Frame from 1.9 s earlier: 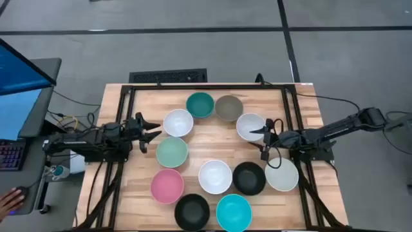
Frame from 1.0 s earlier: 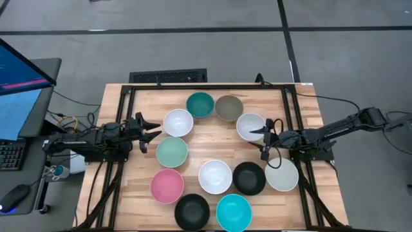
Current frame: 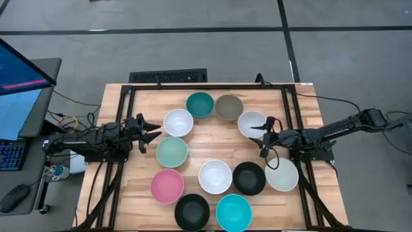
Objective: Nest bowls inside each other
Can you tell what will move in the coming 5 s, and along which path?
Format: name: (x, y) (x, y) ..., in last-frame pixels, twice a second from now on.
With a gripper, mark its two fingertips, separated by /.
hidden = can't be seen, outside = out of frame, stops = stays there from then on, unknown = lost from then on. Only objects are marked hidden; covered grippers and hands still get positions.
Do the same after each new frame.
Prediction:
robot's left gripper: (162, 127)/(162, 133) (159, 128)/(159, 133) (156, 127)/(157, 132) (166, 124)/(167, 129) (172, 122)/(173, 127) (177, 118)/(178, 124) (173, 115)/(176, 120) (180, 127)/(182, 132) (189, 127)/(192, 133) (185, 123)/(190, 127) (189, 129)/(194, 133)
robot's right gripper: (248, 137)/(250, 127) (247, 114)/(253, 104) (253, 105)/(261, 101) (249, 102)/(256, 99) (246, 105)/(253, 98) (246, 102)/(252, 98) (257, 97)/(264, 94) (266, 91)/(274, 89) (269, 86)/(278, 83) (270, 84)/(279, 81) (270, 83)/(278, 81)

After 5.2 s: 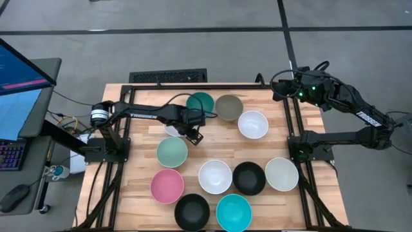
white bowl: (178, 123) (178, 123) (178, 123) (181, 122) (186, 121) (198, 132) (209, 164) (212, 169) (216, 177) (214, 171) (212, 159)
white bowl: (215, 177) (215, 177) (215, 177) (215, 177) (215, 177) (215, 177) (215, 177) (215, 177) (216, 177) (214, 172) (212, 160)
robot's left gripper: (187, 131)/(192, 136) (186, 131)/(191, 136) (186, 133)/(187, 134) (186, 133)/(186, 133) (189, 127)/(189, 127) (198, 151)/(198, 151) (198, 180)/(198, 180) (198, 183)/(198, 183) (201, 189)/(201, 189) (202, 181)/(202, 181) (202, 171)/(202, 171)
robot's right gripper: (270, 83)/(278, 81) (270, 84)/(278, 82) (270, 84)/(278, 82) (270, 84)/(278, 82) (269, 85)/(278, 83) (260, 92)/(268, 89) (253, 102)/(260, 100) (253, 108)/(259, 106) stops

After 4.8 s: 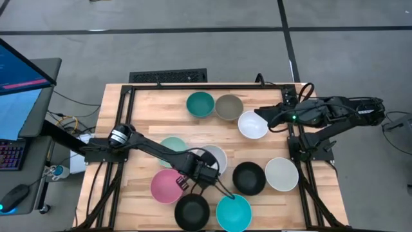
robot's left gripper: (199, 172)/(199, 172) (205, 167)/(205, 167) (204, 170)/(203, 171) (204, 164)/(200, 170) (197, 151)/(196, 156) (181, 146)/(181, 150) (167, 138)/(168, 141) (166, 138)/(167, 141) (170, 137)/(171, 140) (168, 141)/(169, 144) (175, 133)/(176, 137)
robot's right gripper: (254, 111)/(260, 108) (253, 111)/(258, 109) (251, 112)/(257, 110) (251, 112)/(257, 110) (253, 110)/(259, 107) (268, 104)/(274, 103) (270, 107)/(278, 104) (273, 105)/(280, 101) (274, 101)/(282, 98) (275, 98)/(283, 96) (276, 97)/(284, 95)

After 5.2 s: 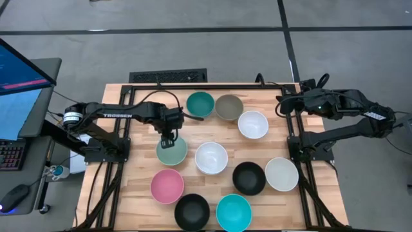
mint green bowl: (171, 150) (171, 150) (171, 150) (174, 148) (180, 141) (199, 141) (212, 152) (214, 157) (212, 159) stops
robot's left gripper: (170, 131)/(171, 137) (166, 134)/(167, 140) (167, 138)/(168, 140) (172, 135)/(172, 136) (173, 131)/(173, 131) (197, 124)/(197, 124) (213, 138)/(213, 138) (211, 137)/(211, 137) (210, 144)/(210, 144) (212, 144)/(212, 144) (213, 143)/(214, 147)

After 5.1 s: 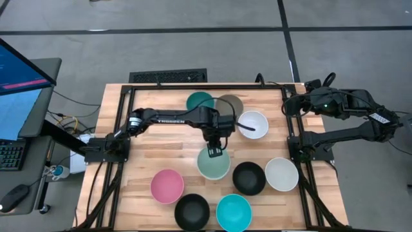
white bowl: (253, 124) (253, 124) (253, 124) (253, 124) (253, 124) (253, 124) (252, 121) (239, 125) (221, 150) (216, 157) (215, 158)
robot's left gripper: (214, 141)/(215, 146) (223, 134)/(223, 144) (224, 118)/(226, 128) (214, 107)/(216, 118) (206, 96)/(208, 106) (200, 95)/(202, 104) (198, 94)/(200, 102) (172, 107)/(176, 114) (163, 111)/(168, 119) (165, 111)/(169, 120) (167, 110)/(170, 119)
robot's right gripper: (281, 99)/(290, 97) (280, 107)/(288, 103) (274, 121)/(282, 120) (267, 123)/(276, 124) (263, 127)/(272, 128) (260, 128)/(266, 129) (263, 123)/(263, 123) (248, 125)/(248, 125) (232, 148)/(233, 148) (223, 156)/(223, 156) (228, 156)/(230, 156)

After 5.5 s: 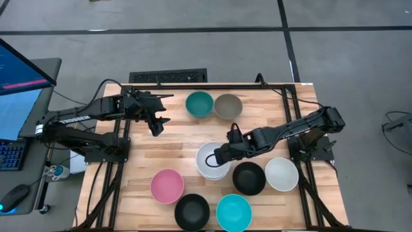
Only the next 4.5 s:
pink bowl: (167, 186) (167, 186) (167, 186) (167, 186) (167, 186) (167, 186) (167, 186) (167, 183) (179, 171) (192, 160)
robot's left gripper: (166, 110)/(170, 119) (166, 110)/(170, 119) (169, 114)/(172, 123) (172, 125)/(176, 133) (158, 159)/(158, 167) (157, 168)/(158, 177) (158, 169)/(160, 176) (161, 168)/(161, 169) (176, 154)/(176, 154) (205, 142)/(205, 142)
robot's right gripper: (226, 155)/(228, 154) (222, 158)/(230, 155) (236, 125)/(246, 123) (235, 122)/(245, 119) (238, 124)/(247, 121) (238, 125)/(247, 122) (237, 128)/(247, 124) (237, 132)/(247, 129) (248, 140)/(259, 137) (257, 144)/(264, 144)

